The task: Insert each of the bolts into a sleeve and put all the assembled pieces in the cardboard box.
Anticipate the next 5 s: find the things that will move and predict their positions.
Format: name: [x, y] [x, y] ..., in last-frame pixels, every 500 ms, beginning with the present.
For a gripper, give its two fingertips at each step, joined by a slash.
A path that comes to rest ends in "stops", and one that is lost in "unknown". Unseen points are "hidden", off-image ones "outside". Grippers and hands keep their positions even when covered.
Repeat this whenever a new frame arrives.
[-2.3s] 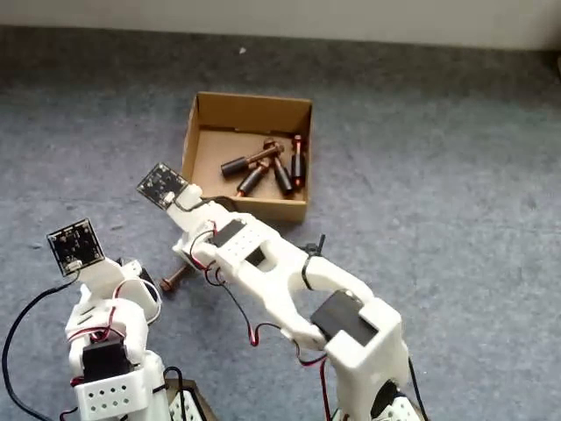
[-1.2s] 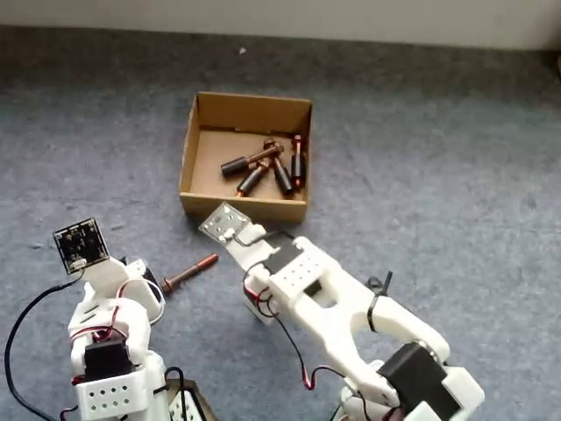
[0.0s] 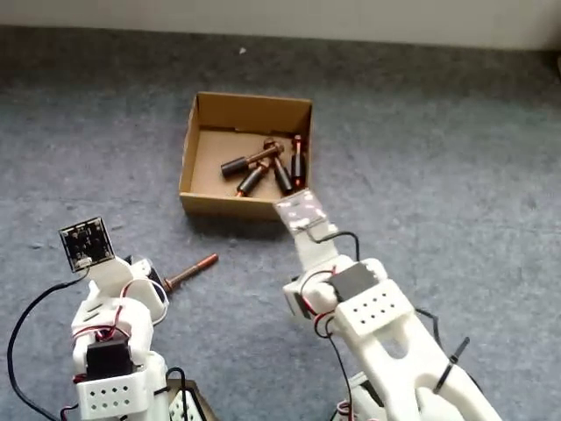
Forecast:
copper bolt: [189, 273] [189, 273] [189, 273] [191, 266] [198, 257] [199, 255] [199, 255] [199, 251] [199, 239] [198, 228] [200, 221]
left gripper: [130, 257]/[143, 261] [130, 260]/[143, 264] [136, 275]/[149, 278] [147, 277]/[162, 277] [148, 254]/[165, 253] [173, 275]/[192, 269] [176, 275]/[195, 270] [171, 265]/[191, 260] [169, 248]/[187, 243] [167, 232]/[182, 225] [174, 234]/[198, 225]
right gripper: [303, 296]/[318, 286] [332, 272]/[347, 267] [353, 257]/[369, 256] stops

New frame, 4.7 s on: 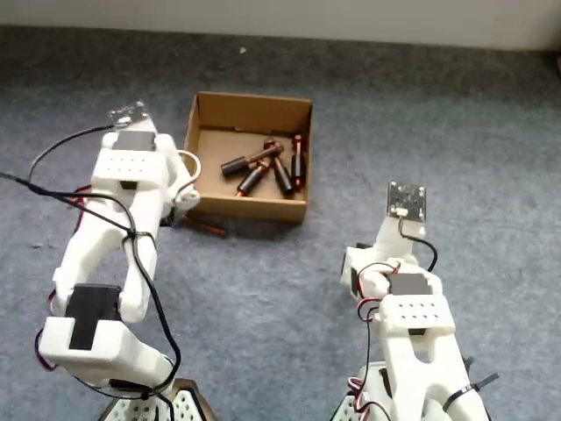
copper bolt: [198, 224] [202, 219] [202, 218] [202, 216] [202, 216] [201, 218] [203, 231] [205, 235] [205, 235] [205, 225] [205, 208]
left gripper: [166, 225]/[181, 218] [179, 240]/[210, 229] [182, 232]/[211, 223] [178, 225]/[203, 216] [175, 223]/[201, 213] [171, 225]/[196, 214] [168, 234]/[190, 224] [184, 245]/[210, 238] [186, 256]/[212, 249] [177, 244]/[203, 236] [170, 218]/[195, 209]

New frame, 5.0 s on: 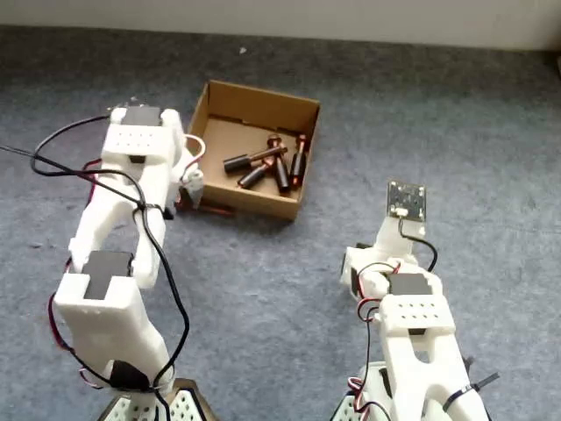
copper bolt: [205, 208] [205, 208] [205, 208] [199, 220] [188, 214] [189, 204] [206, 209] [233, 220] [242, 228] [237, 233] [249, 252]
black sleeve: [363, 253] [363, 253] [363, 253] [363, 253] [355, 253] [324, 264] [285, 274] [267, 280] [262, 275] [258, 268] [258, 268]
left gripper: [170, 218]/[195, 209] [176, 220]/[202, 199] [187, 222]/[216, 204] [190, 223]/[207, 216] [182, 218]/[196, 211] [185, 206]/[200, 200] [200, 211]/[215, 205] [226, 219]/[242, 216] [235, 225]/[251, 223] [228, 230]/[244, 228] [240, 243]/[263, 244]
right gripper: [355, 256]/[372, 256] [355, 256]/[372, 256] [355, 256]/[372, 256] [355, 256]/[372, 256] [348, 258]/[364, 256] [314, 267]/[332, 263] [274, 278]/[292, 267] [256, 286]/[273, 272] [249, 279]/[266, 263] [245, 272]/[262, 256] [245, 270]/[262, 255]

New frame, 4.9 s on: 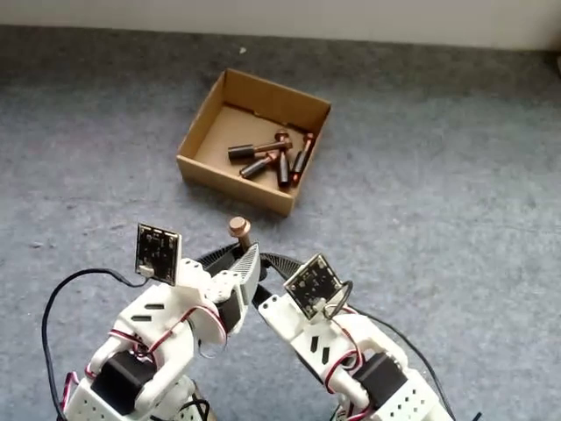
copper bolt: [247, 247] [258, 270] [296, 258] [294, 208] [286, 162] stops
black sleeve: [258, 268] [257, 268] [295, 256] [293, 207] [285, 160] stops
left gripper: [240, 244]/[257, 244] [238, 241]/[287, 244] [189, 228]/[214, 223] [177, 238]/[191, 235] [175, 251]/[182, 250] [175, 251]/[182, 250] [175, 251]/[182, 250] [175, 252]/[182, 251] [174, 259]/[182, 259] [174, 265]/[182, 266] [173, 287]/[181, 287]
right gripper: [245, 270]/[262, 254] [245, 270]/[263, 255] [283, 256]/[302, 246] [281, 207]/[301, 199] [272, 160]/[294, 153] [277, 157]/[299, 151] [285, 168]/[302, 163] [304, 215]/[311, 212] [314, 249]/[322, 246] [325, 283]/[332, 280] [328, 299]/[335, 295]

